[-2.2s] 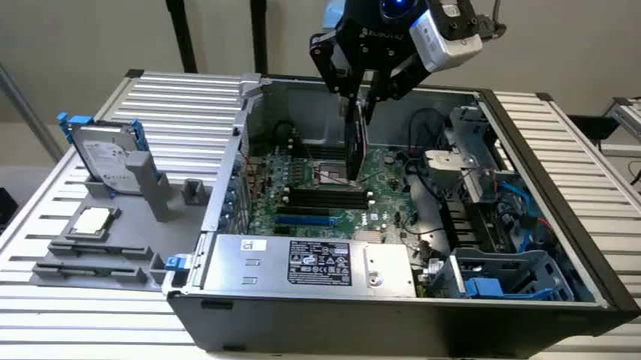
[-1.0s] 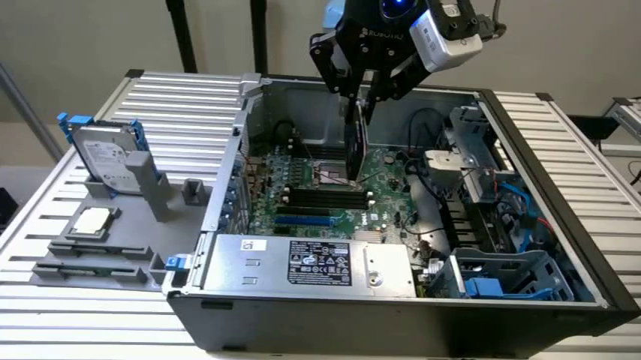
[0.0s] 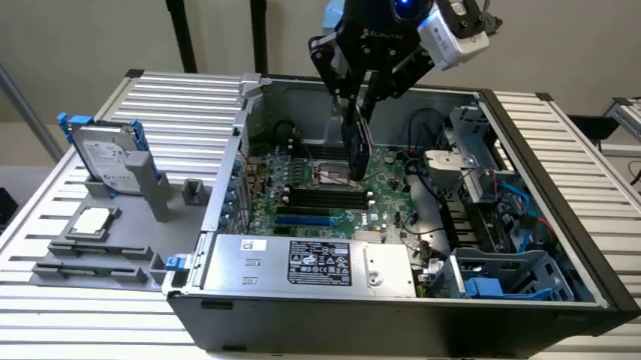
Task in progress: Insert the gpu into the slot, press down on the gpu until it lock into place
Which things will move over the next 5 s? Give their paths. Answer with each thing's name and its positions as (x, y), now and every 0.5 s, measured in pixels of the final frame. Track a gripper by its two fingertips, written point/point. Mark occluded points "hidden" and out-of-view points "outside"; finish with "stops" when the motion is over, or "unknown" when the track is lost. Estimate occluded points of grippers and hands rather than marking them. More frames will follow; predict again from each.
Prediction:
gripper: (360, 118)/(347, 118) (359, 118)/(347, 118) (358, 118)/(346, 119) (357, 119)/(346, 121) (357, 120)/(345, 123) (356, 121)/(345, 125) (356, 123)/(346, 127) (357, 125)/(348, 130) (357, 126)/(349, 132) (358, 128)/(351, 134) (357, 130)/(351, 137)

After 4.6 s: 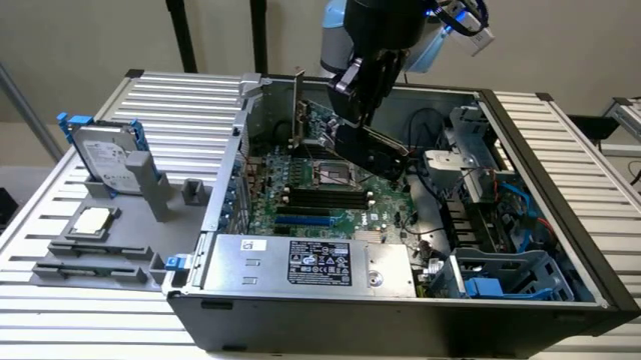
black graphics card: (350, 140) (348, 143) (346, 146) (345, 148) (342, 152) (338, 155) (334, 159) (331, 162) (327, 166) (322, 170) (317, 174)
gripper: (358, 128)/(351, 135) (357, 130)/(351, 137) (356, 133)/(352, 140) (355, 135)/(351, 143) (354, 137)/(351, 145) (351, 139)/(350, 148) (343, 143)/(342, 151) (339, 148)/(338, 156) (336, 154)/(336, 163) (332, 159)/(332, 168) (327, 163)/(327, 172)

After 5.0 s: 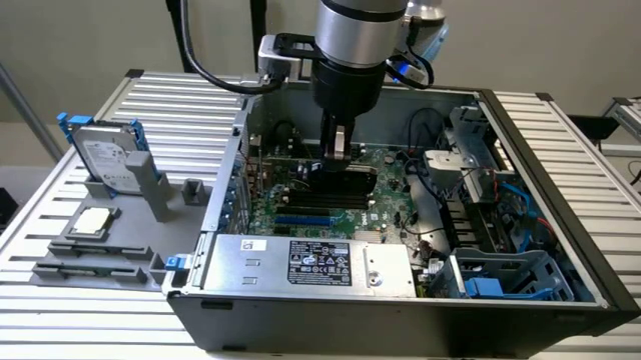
black graphics card: (317, 174) (314, 178) (311, 181) (307, 185) (306, 188) (304, 190) (302, 193) (301, 195) stops
gripper: (327, 163)/(327, 172) (317, 168)/(317, 177) (315, 171)/(315, 180) (315, 174)/(315, 183) (314, 178)/(314, 187) (313, 181)/(313, 190) (312, 182)/(312, 191) (310, 184)/(310, 193) stops

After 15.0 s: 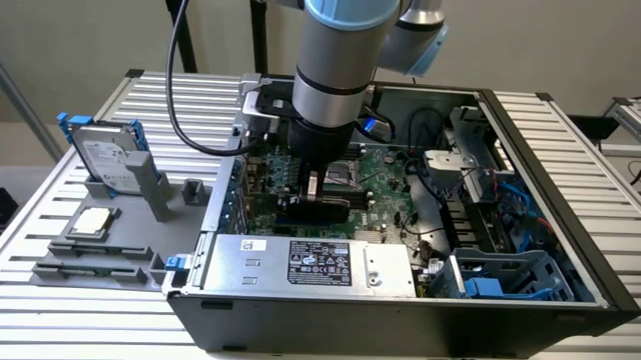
gripper: (304, 196)/(304, 204) (304, 197)/(303, 206) (304, 198)/(303, 207) (304, 198)/(303, 207) (304, 191)/(303, 204) (299, 184)/(299, 185) (280, 183)/(280, 184) (269, 183)/(269, 183) (262, 182)/(262, 183) (255, 181)/(255, 181) (254, 180)/(254, 181)

